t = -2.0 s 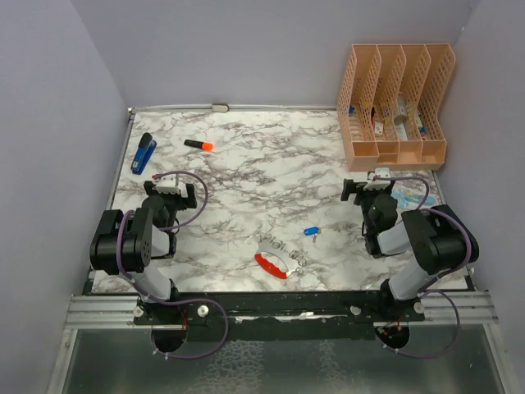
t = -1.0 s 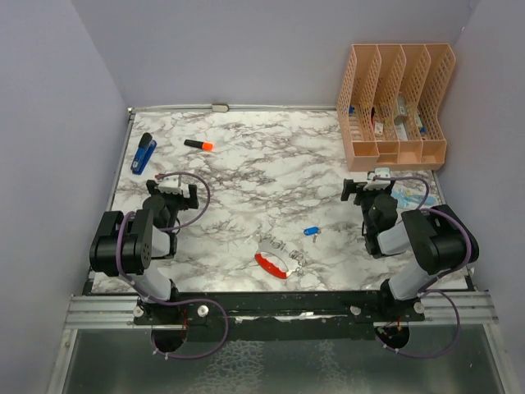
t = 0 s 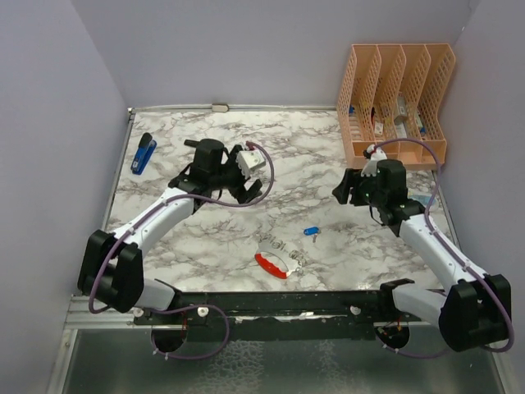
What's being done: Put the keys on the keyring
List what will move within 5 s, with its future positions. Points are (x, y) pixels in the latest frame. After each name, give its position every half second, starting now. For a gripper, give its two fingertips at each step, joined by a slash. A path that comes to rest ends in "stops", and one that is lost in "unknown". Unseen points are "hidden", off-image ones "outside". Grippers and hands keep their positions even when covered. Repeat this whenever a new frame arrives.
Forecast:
red-handled metal keyring holder: (279, 257) (279, 257) (279, 257) (279, 257) (279, 257) (279, 257) (279, 257) (279, 257) (278, 256) (272, 259) (256, 257)
robot's left gripper: (249, 170)/(261, 192) (250, 195)/(265, 211) (262, 210)/(272, 226) (263, 220)/(270, 237) (265, 222)/(271, 237) (265, 228)/(269, 241) (263, 232)/(267, 244) (264, 234)/(266, 241) (266, 234)/(267, 238) (266, 234)/(267, 237) (270, 230)/(270, 231)
robot's right gripper: (334, 191)/(350, 191) (332, 204)/(346, 204) (327, 210)/(340, 210) (326, 211)/(337, 211) (325, 212)/(335, 211) (324, 212)/(334, 212) (323, 213)/(333, 212) (323, 213)/(332, 213) (323, 214)/(331, 214) (322, 214)/(330, 214) (319, 215)/(326, 214)

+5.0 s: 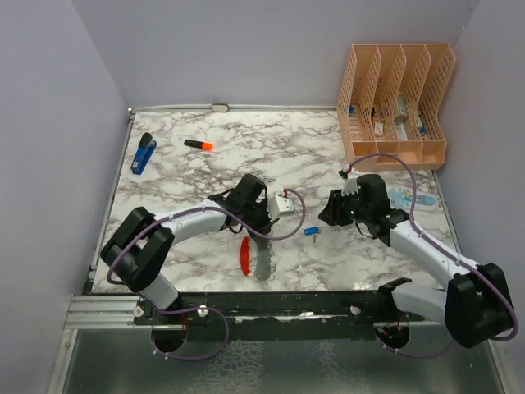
red-handled metal keyring holder: (256, 257) (259, 258) (252, 254) (241, 248) (232, 244) (231, 245) (230, 245) (230, 245) (230, 245) (230, 245) (234, 238)
robot's left gripper: (270, 231)/(270, 232) (273, 232)/(273, 233) (271, 231)/(271, 231) (253, 221)/(254, 221) (246, 219)/(247, 221) (246, 220)/(247, 224) (243, 217)/(244, 224) (240, 214)/(241, 221) (235, 209)/(236, 215) (236, 207)/(238, 214) (241, 202)/(242, 208)
robot's right gripper: (319, 216)/(326, 214) (308, 220)/(314, 217) (302, 222)/(307, 219) (303, 222)/(308, 219) (302, 225)/(308, 221) (302, 224)/(308, 221) (295, 228)/(301, 223) (256, 223)/(261, 220) (244, 223)/(248, 221) stops

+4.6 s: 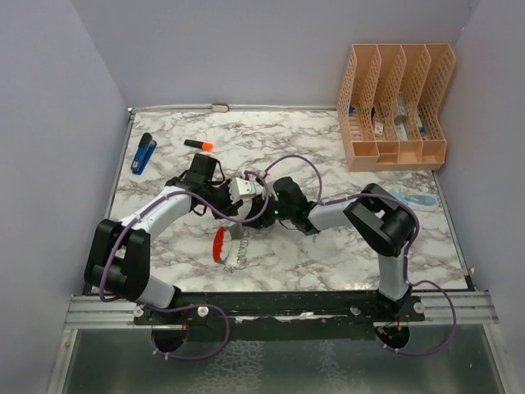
red-handled metal keyring holder: (230, 245) (235, 237) (240, 227) (251, 222) (261, 217) (261, 217) (263, 217) (260, 217) stops
robot's left gripper: (237, 207)/(238, 213) (244, 199)/(246, 205) (255, 194)/(256, 200) (257, 195)/(258, 201) (259, 199)/(258, 205) (260, 200)/(259, 206) (261, 202)/(261, 207) (261, 203)/(261, 207) (261, 204)/(261, 207) (260, 206)/(260, 207) (260, 209)/(260, 209)
robot's right gripper: (242, 224)/(246, 222) (245, 222)/(246, 221) (251, 208)/(252, 207) (260, 206)/(261, 205) (262, 203)/(263, 202) (260, 202)/(261, 201) (259, 201)/(260, 200) (258, 200)/(258, 199) (257, 200)/(257, 199) stops

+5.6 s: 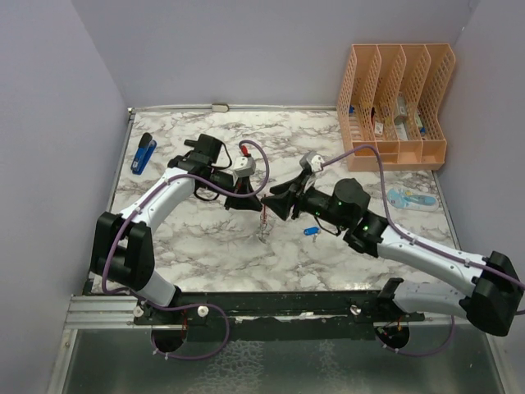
red-handled metal keyring holder: (264, 219) (259, 218) (254, 211) (256, 196) (255, 197) stops
robot's left gripper: (263, 208)/(263, 208) (258, 206)/(258, 207) (252, 202)/(252, 202) (253, 185)/(253, 186) (253, 187)/(253, 188) stops
robot's right gripper: (262, 197)/(270, 188) (287, 200)/(297, 195) (304, 226)/(313, 225) (318, 232)/(326, 232) (321, 231)/(328, 230) (321, 230)/(327, 229) (322, 227)/(324, 227) (314, 225)/(324, 222) (313, 227)/(320, 225) (314, 229)/(318, 227) (319, 230)/(323, 229)

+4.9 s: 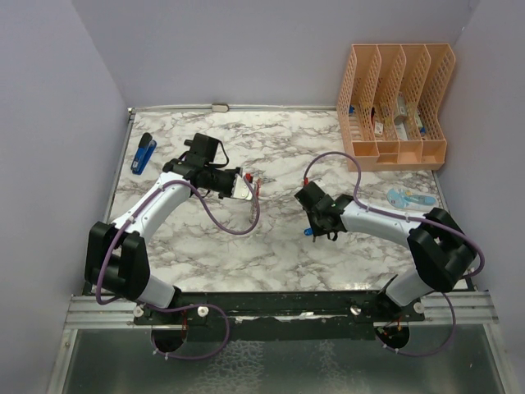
red-handled metal keyring holder: (256, 201) (256, 201) (256, 202) (256, 202) (256, 202) (256, 202) (258, 201) (263, 194) stops
key with blue tag: (312, 233) (312, 233) (313, 231) (313, 231) (313, 231) (314, 231) (312, 223) (302, 201) (288, 195) hidden hidden
robot's left gripper: (254, 190)/(254, 191) (254, 190)/(254, 191) (254, 190)/(254, 191) (254, 190)/(254, 191) (254, 190)/(254, 191) (254, 191)/(254, 191) (258, 187)/(258, 188) (260, 183)/(260, 184) (262, 176)/(262, 177) stops
robot's right gripper: (318, 230)/(323, 228) (319, 230)/(322, 229) (320, 229)/(321, 229) (320, 230)/(321, 230) (321, 232)/(326, 231) (323, 231)/(326, 231) (323, 226)/(324, 225) (308, 195)/(309, 195) (283, 192)/(284, 192) (272, 180)/(273, 180) (268, 178)/(269, 178)

